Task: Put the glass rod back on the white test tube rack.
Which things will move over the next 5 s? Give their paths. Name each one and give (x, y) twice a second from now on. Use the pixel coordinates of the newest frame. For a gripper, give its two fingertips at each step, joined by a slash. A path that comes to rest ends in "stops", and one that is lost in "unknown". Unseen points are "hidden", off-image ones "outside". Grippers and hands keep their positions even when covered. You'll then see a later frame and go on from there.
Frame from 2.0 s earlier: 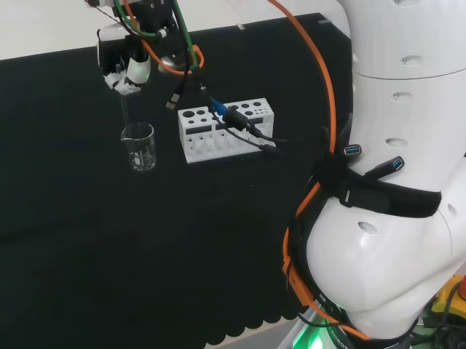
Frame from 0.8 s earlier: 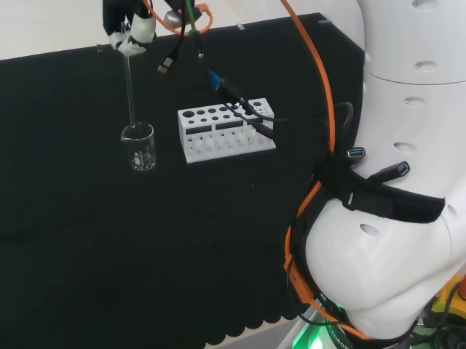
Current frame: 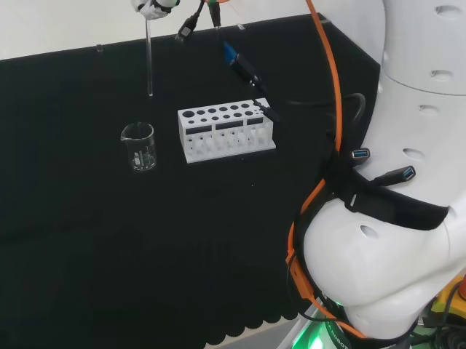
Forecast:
glass rod: (149, 41) (165, 33) (184, 23) (195, 21) (202, 24) (209, 27) (215, 39) (214, 49) (214, 54) (214, 57) (214, 58)
robot gripper: (142, 9)/(151, 15) (160, 1)/(170, 7) (179, 0)/(189, 0) (191, 0)/(199, 0) (198, 0)/(207, 0) (205, 0)/(214, 1) (210, 7)/(219, 13) (210, 19)/(220, 25) (210, 25)/(219, 31) (209, 27)/(218, 33) (210, 28)/(218, 34)

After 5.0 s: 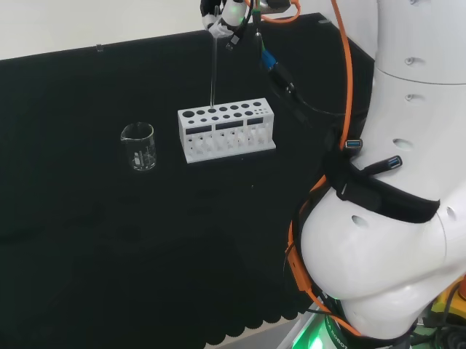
glass rod: (214, 58) (218, 64) (220, 68) (219, 64) (218, 64) (216, 68) (217, 71) (218, 69) (217, 71) (217, 77) (216, 84)
robot gripper: (210, 28)/(218, 34) (213, 34)/(222, 40) (215, 39)/(224, 45) (215, 36)/(224, 42) (213, 35)/(222, 41) (211, 39)/(221, 45) (212, 41)/(221, 47) (214, 38)/(222, 45) (212, 41)/(221, 48) (213, 48)/(221, 55) (211, 56)/(220, 62)

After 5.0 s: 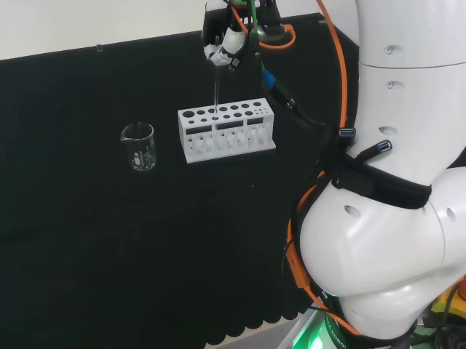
glass rod: (216, 84) (213, 90) (213, 97) (216, 100) (217, 100) stops
robot gripper: (211, 56)/(220, 62) (205, 61)/(214, 67) (206, 70)/(216, 75) (210, 73)/(220, 79) (212, 71)/(221, 77) (209, 70)/(224, 76) (213, 64)/(228, 71) (216, 53)/(232, 60) (219, 40)/(235, 48) (225, 27)/(241, 34) (229, 18)/(245, 27)

